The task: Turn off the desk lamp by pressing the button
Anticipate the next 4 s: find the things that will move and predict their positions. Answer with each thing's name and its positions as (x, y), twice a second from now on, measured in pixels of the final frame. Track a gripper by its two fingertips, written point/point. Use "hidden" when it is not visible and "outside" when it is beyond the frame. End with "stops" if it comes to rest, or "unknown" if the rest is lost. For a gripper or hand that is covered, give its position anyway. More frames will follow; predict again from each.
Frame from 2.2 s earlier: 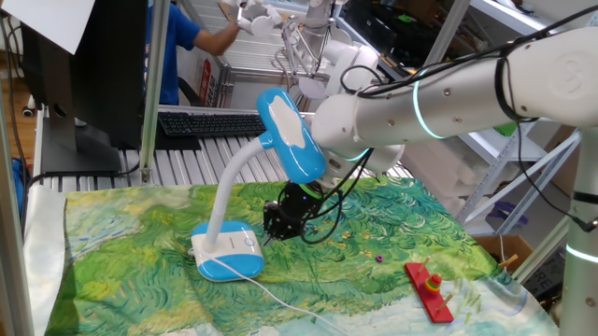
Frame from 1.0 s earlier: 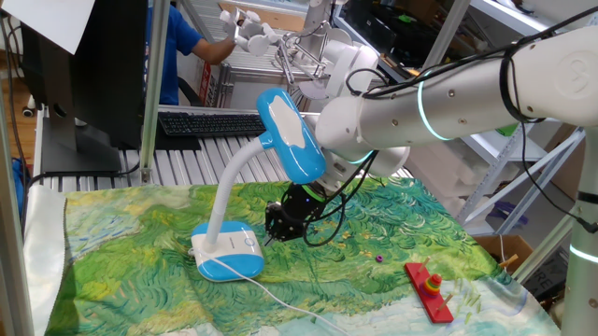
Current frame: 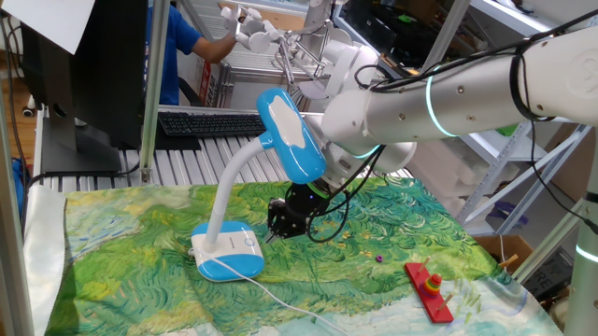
gripper: (266, 242)/(266, 242) (264, 242)/(264, 242) (258, 242)/(258, 242) (250, 235)/(250, 235) (249, 235)/(249, 235) (257, 229)/(257, 229) (280, 232)/(280, 232) (294, 243)/(294, 243) (306, 245)/(306, 245)

